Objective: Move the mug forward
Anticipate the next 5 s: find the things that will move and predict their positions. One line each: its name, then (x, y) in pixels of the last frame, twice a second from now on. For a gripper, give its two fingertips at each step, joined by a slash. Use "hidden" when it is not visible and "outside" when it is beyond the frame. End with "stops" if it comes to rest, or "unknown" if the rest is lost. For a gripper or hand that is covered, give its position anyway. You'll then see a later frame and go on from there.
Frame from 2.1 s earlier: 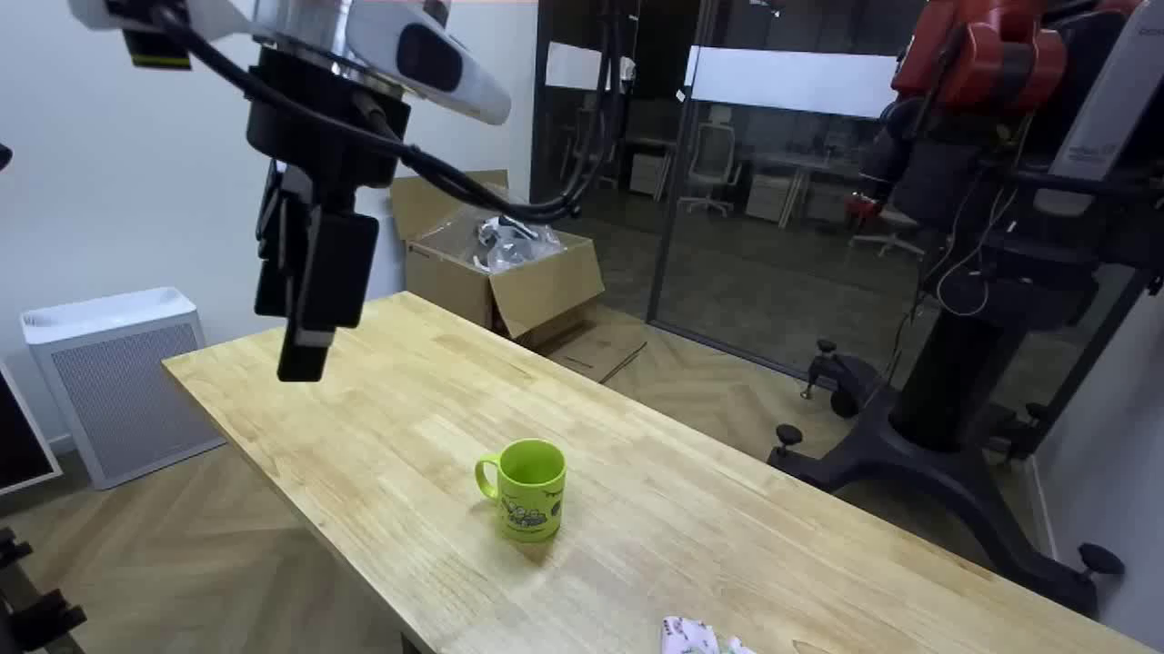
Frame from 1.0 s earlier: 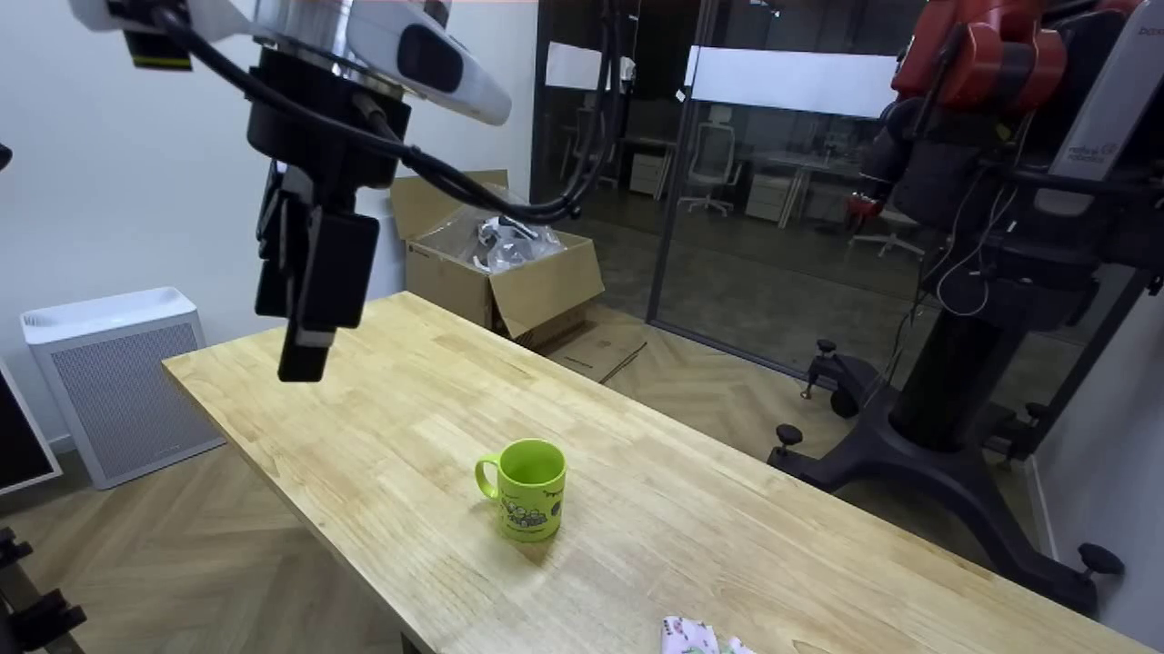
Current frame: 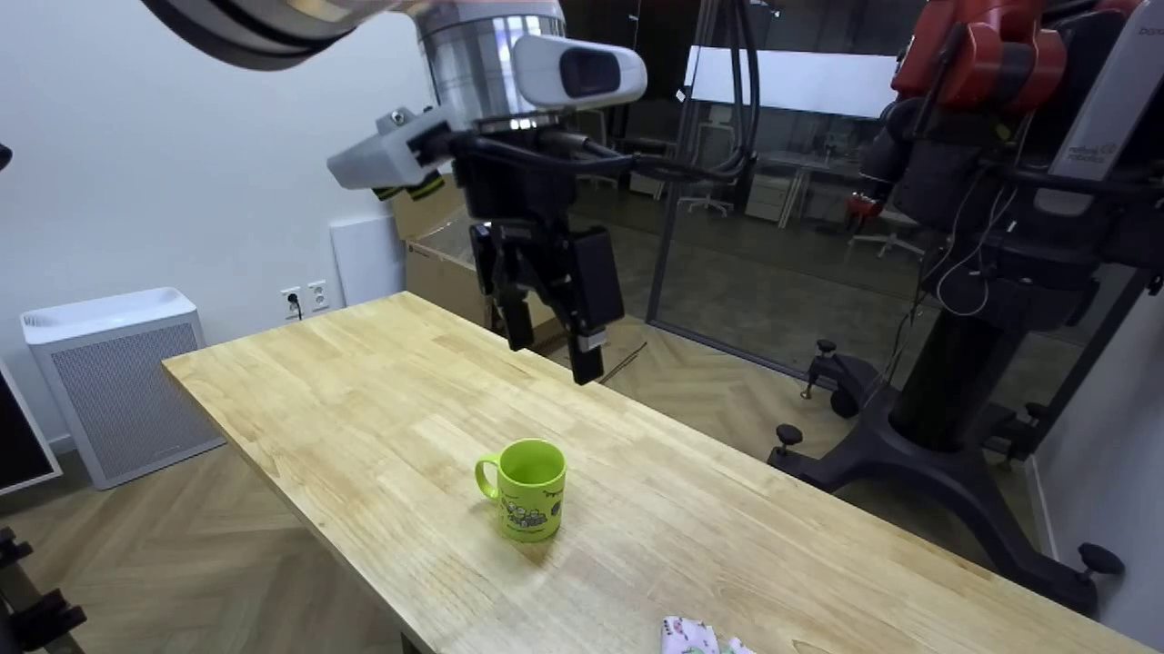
gripper: (591, 374)/(528, 346) (605, 393)/(523, 371) (630, 391)/(544, 386) (623, 396)/(541, 392) (604, 423)/(530, 413) (572, 448)/(508, 423) (580, 448)/(520, 421) (566, 431)/(526, 398) (541, 432)/(510, 398) (532, 437)/(503, 402) (512, 449)/(489, 411)

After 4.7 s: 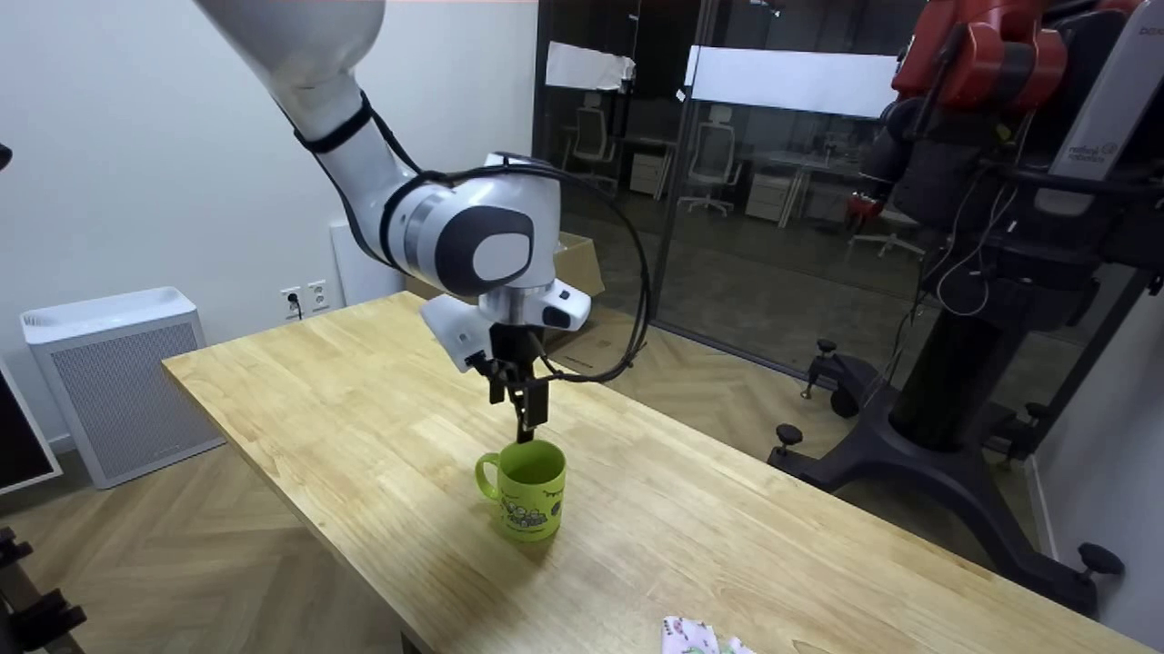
green mug: (526, 489) (522, 489) (519, 489) (521, 493) (518, 498) (535, 486) (566, 439) (571, 415) stops
gripper: (525, 439)/(498, 403) (507, 457)/(486, 416) (517, 483)/(493, 445) (515, 476)/(501, 462) (505, 471)/(501, 467) (517, 465)/(512, 461) (560, 413)/(555, 410) (558, 380)/(553, 377) (568, 399)/(564, 396) (572, 398)/(569, 395) (576, 394)/(560, 381)

